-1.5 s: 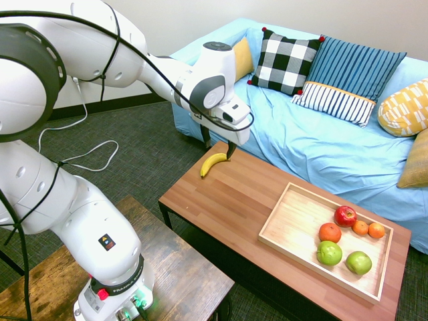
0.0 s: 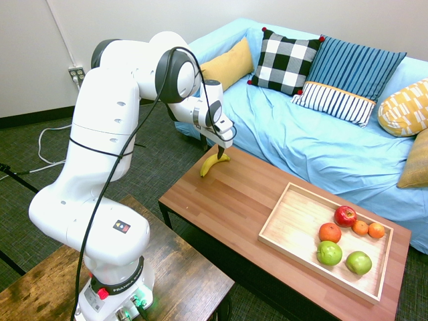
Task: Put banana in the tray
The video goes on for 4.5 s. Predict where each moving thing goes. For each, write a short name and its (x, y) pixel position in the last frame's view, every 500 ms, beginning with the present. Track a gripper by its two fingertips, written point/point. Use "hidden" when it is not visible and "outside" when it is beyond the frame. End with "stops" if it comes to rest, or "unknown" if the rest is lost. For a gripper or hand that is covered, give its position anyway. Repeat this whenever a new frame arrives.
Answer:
yellow banana: (213, 162) (213, 162) (213, 162) (213, 162) (220, 156) (257, 160) (285, 184) (295, 205) (296, 214) (296, 215)
gripper: (219, 157)/(207, 149) (220, 165)/(209, 156) (220, 166)/(209, 158) (216, 164)/(210, 160) (220, 155)/(216, 151) (263, 158)/(258, 153) (293, 189)/(288, 183) (301, 207)/(297, 201) (301, 216)/(297, 210) (302, 217)/(296, 209)

